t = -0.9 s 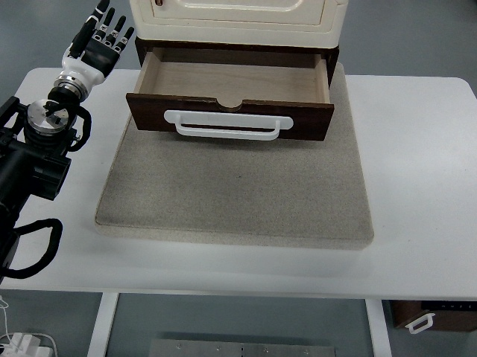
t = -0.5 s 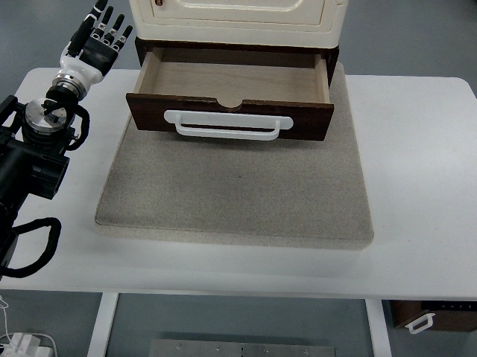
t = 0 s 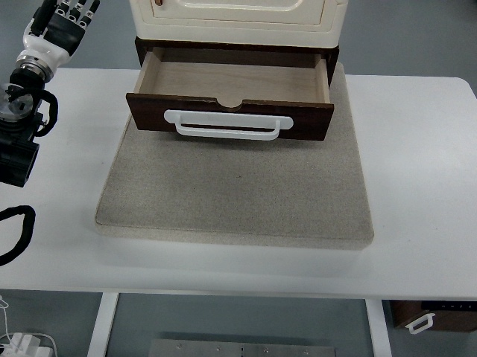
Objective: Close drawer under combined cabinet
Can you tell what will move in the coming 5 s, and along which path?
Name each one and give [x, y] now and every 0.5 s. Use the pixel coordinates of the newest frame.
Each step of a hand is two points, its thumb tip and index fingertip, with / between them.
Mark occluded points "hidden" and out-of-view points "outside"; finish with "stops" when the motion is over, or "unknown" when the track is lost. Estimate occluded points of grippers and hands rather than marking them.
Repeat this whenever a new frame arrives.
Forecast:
dark wooden drawer with white handle: [231, 95] [231, 95] [231, 95] [231, 95] [231, 95] [231, 95] [231, 95] [232, 93] [233, 87] [234, 80] [235, 75]
black and white robot hand: [51, 0]/[67, 0] outside outside [39, 25]/[2, 1] [211, 135]/[246, 70] [290, 221]/[359, 148] [251, 243]/[305, 196] [237, 221]/[281, 179] [237, 199]/[275, 157] [242, 178]/[272, 137] [242, 162]/[265, 118]

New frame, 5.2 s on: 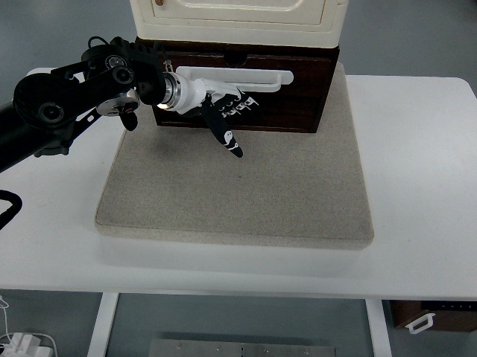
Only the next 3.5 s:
black and white robot hand: [241, 156]/[262, 112] [239, 144]/[258, 103] [278, 121]/[316, 64] outside outside outside outside [68, 1]/[80, 0]

